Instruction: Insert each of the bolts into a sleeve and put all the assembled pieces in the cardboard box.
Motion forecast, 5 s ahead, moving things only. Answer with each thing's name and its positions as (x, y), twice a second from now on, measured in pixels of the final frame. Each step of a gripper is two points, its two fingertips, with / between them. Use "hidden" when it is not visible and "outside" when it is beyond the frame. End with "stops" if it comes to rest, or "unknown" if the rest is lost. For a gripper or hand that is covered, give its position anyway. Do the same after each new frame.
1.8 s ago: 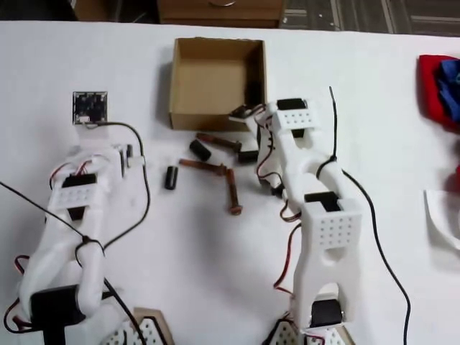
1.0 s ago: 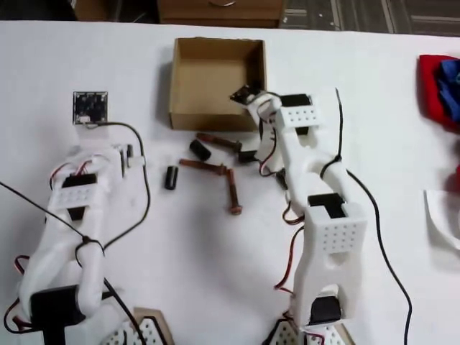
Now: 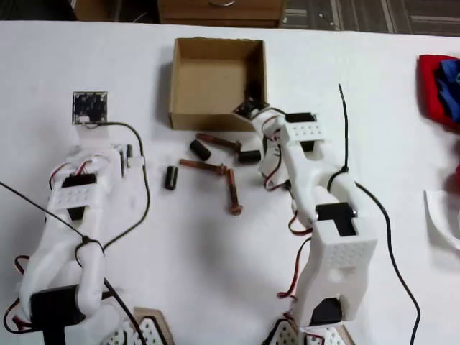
copper bolt: (234, 192) (234, 192) (234, 192) (234, 192) (234, 192) (238, 191) (244, 189) (251, 187) (255, 187) stops
left gripper: (98, 160)/(105, 160) (98, 160)/(105, 160) (98, 160)/(104, 160) (98, 160)/(104, 160) (98, 160)/(104, 160) (125, 165)/(135, 166) (171, 175)/(185, 178) (216, 184)/(236, 189) (241, 189)/(261, 194) (252, 189)/(270, 194) (251, 191)/(265, 194)
right gripper: (288, 190)/(307, 179) (290, 189)/(310, 179) (294, 194)/(313, 183) (296, 195)/(313, 185) (297, 195)/(311, 187) (313, 193)/(325, 186) (339, 188)/(352, 184) (365, 183)/(378, 181) (375, 181)/(388, 180) stops

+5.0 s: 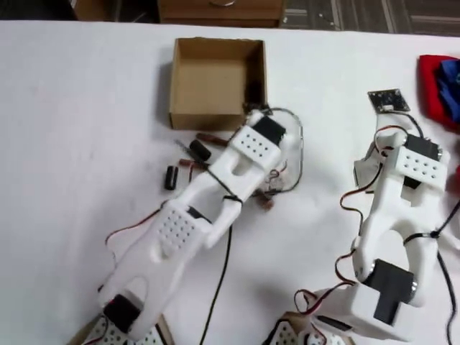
copper bolt: (256, 190) (226, 192) (197, 193) (171, 193) (160, 191) (148, 188) stops
left gripper: (251, 191)/(265, 194) (220, 189)/(230, 196) (189, 188)/(194, 198) (162, 186)/(162, 199) (148, 183)/(148, 197) (134, 180)/(134, 196) (123, 160)/(143, 173) (121, 174)/(153, 176) (128, 185)/(160, 176) (131, 194)/(160, 185) (129, 186)/(161, 184)

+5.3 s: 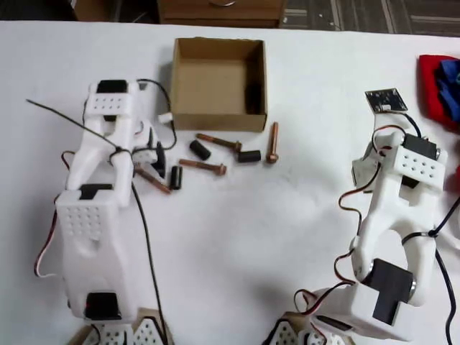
copper bolt: (152, 180) (152, 180) (152, 180) (151, 180) (145, 183) (144, 179) (146, 172) (149, 170) (154, 156) (160, 132) (167, 108)
left gripper: (129, 175)/(163, 178) (128, 174)/(162, 175) (125, 177)/(159, 171) (128, 179)/(153, 175) (133, 183)/(146, 182) (138, 176)/(151, 178) (142, 167)/(157, 170) (145, 166)/(158, 168) (151, 149)/(161, 152) (156, 122)/(167, 123) (159, 106)/(172, 105)
right gripper: (372, 181)/(385, 180) (372, 181)/(385, 180) (372, 181)/(385, 180) (372, 181)/(385, 180) (376, 182)/(389, 181) (378, 183)/(391, 182) (378, 183)/(391, 182) (373, 183)/(386, 182) (350, 188)/(363, 185) (310, 185)/(322, 182) (245, 156)/(258, 152)

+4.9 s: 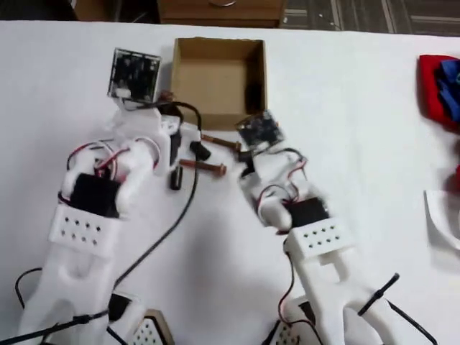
copper bolt: (167, 109) (167, 103) (177, 96) (192, 93) (195, 96) (203, 99) (212, 113) (228, 124) (245, 122) (251, 87) hidden
black sleeve: hidden hidden (227, 132) (220, 134) (219, 134) (219, 135) hidden hidden (240, 137) hidden hidden
left gripper: (160, 108)/(172, 107) (159, 100)/(174, 99) (168, 93)/(185, 91) (183, 89)/(199, 87) (186, 92)/(201, 89) (194, 96)/(208, 93) (203, 110)/(217, 109) (175, 113)/(191, 113) (123, 117)/(142, 117) (92, 161)/(105, 160) (97, 169)/(109, 167)
right gripper: (248, 160)/(261, 155) (234, 144)/(248, 140) (220, 136)/(235, 132) (213, 139)/(228, 133) (212, 139)/(227, 134) (212, 139)/(227, 134) (212, 139)/(227, 134) (220, 139)/(236, 133) (234, 127)/(250, 124) (244, 87)/(257, 85) (234, 99)/(249, 97)

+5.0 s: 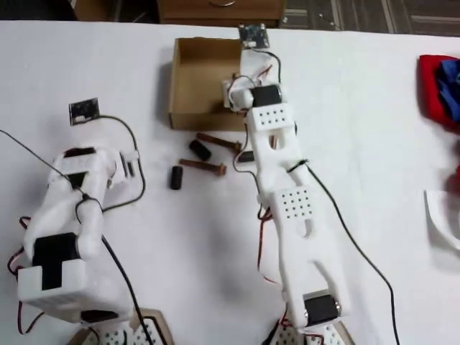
left gripper: (97, 169)/(109, 167) (97, 169)/(109, 167) (97, 169)/(109, 167) (97, 169)/(109, 167) (57, 183)/(67, 178) (57, 183)/(66, 178) (57, 184)/(66, 179) (96, 166)/(108, 166) (158, 162)/(170, 171) (195, 164)/(204, 178) (209, 158)/(215, 173)
right gripper: (234, 99)/(249, 97) (233, 101)/(254, 98) (236, 95)/(256, 92) (216, 100)/(236, 96) (168, 149)/(188, 142) (168, 168)/(185, 162) (172, 183)/(187, 178) (212, 147)/(227, 143) (299, 146)/(315, 144) (360, 176)/(376, 176) (376, 193)/(392, 194)

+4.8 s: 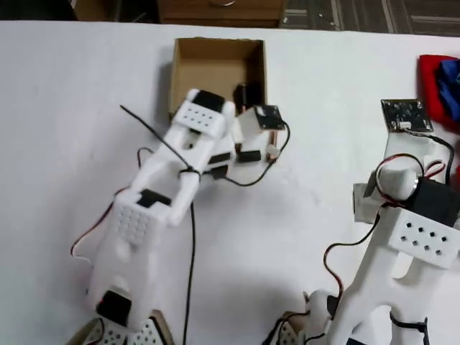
copper bolt: (203, 167) hidden hidden hidden hidden (205, 100) (223, 91) (236, 87) (235, 89) (235, 94) (232, 102)
black sleeve: hidden hidden hidden hidden hidden (252, 142) (240, 148) (229, 152) (232, 148) stops
left gripper: (208, 161)/(216, 178) (209, 154)/(215, 166) (209, 147)/(214, 155) (204, 131)/(213, 137) (199, 115)/(211, 118) (198, 99)/(213, 100) (215, 88)/(231, 90) (228, 83)/(244, 85) (227, 86)/(243, 88) (227, 90)/(243, 92) (224, 98)/(240, 100)
right gripper: (378, 191)/(394, 193) (374, 195)/(389, 197) (369, 199)/(385, 201) (325, 179)/(340, 178) (281, 159)/(296, 155) (245, 143)/(260, 138) (233, 150)/(248, 144) (221, 154)/(237, 148) (223, 149)/(240, 144) stops

